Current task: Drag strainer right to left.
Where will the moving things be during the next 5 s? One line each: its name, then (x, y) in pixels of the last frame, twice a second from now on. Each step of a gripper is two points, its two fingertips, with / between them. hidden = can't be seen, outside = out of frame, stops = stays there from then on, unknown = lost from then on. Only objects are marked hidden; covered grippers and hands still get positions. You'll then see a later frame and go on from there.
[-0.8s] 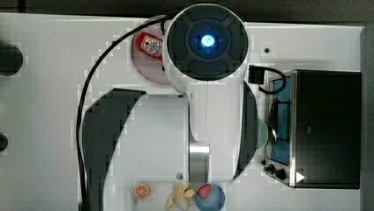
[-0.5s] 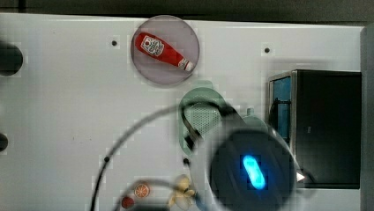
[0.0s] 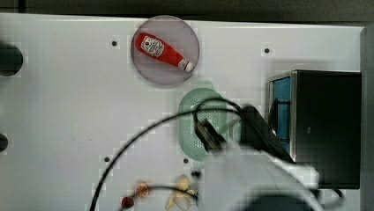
green oval strainer: (203, 124) (203, 124) (202, 124) (193, 126) (188, 127) (180, 126) (165, 125) (141, 127) (121, 127) (105, 126) (89, 125)
gripper: (234, 173)/(208, 135) (204, 140)/(190, 112) (197, 141)/(193, 115) (187, 137)/(184, 113) (179, 144)/(178, 122) (166, 141)/(165, 118) (147, 142)/(146, 119) (126, 145)/(126, 121) (104, 144)/(104, 120) (87, 141)/(87, 117) (71, 139)/(71, 115)

